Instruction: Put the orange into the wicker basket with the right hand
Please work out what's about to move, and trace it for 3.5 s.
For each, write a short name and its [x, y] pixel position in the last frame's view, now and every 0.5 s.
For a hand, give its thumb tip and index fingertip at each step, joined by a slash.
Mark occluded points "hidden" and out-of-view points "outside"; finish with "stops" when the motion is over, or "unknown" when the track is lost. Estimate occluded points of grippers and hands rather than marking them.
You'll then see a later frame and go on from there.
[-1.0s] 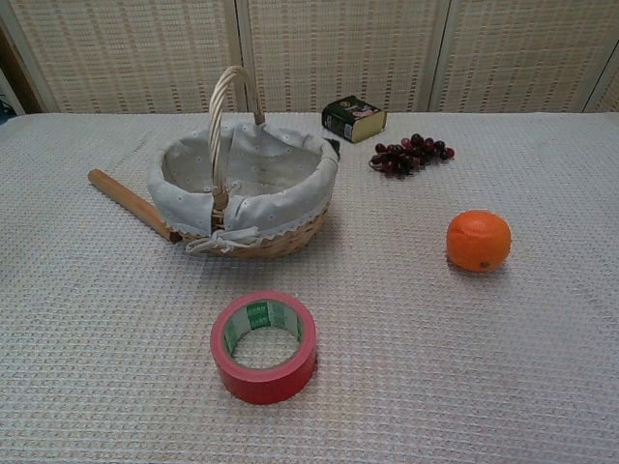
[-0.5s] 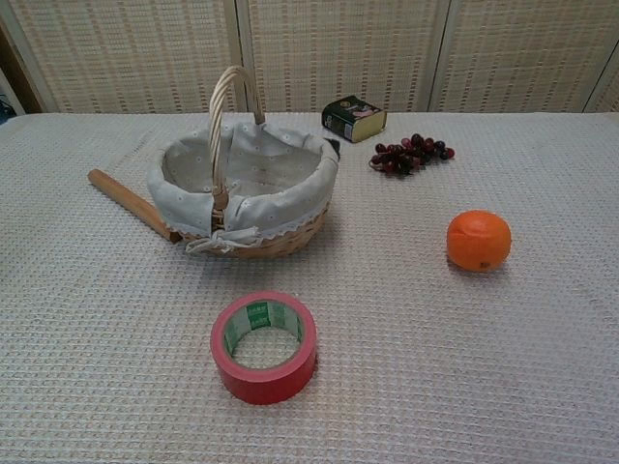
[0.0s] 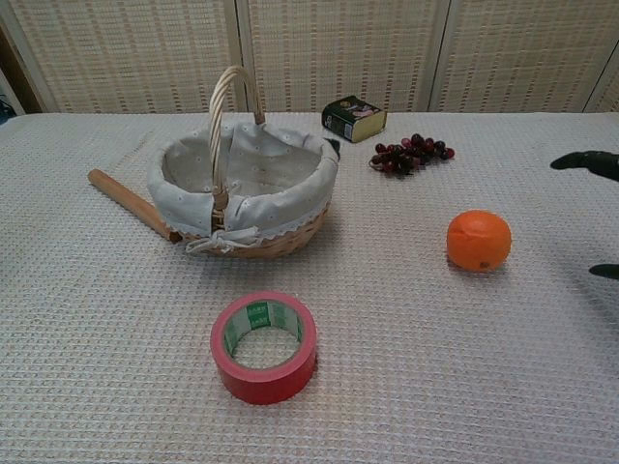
orange: [479, 240] [479, 240] [472, 232] [397, 144] [320, 141] [274, 170] [239, 194] [214, 198]
right robot hand: [591, 271]/[552, 165] [469, 274]/[452, 186] [443, 256]/[435, 178] [362, 165]/[361, 94] [285, 161]/[289, 104] [258, 162]/[263, 91] [370, 160]/[356, 48] [522, 186]/[483, 64]

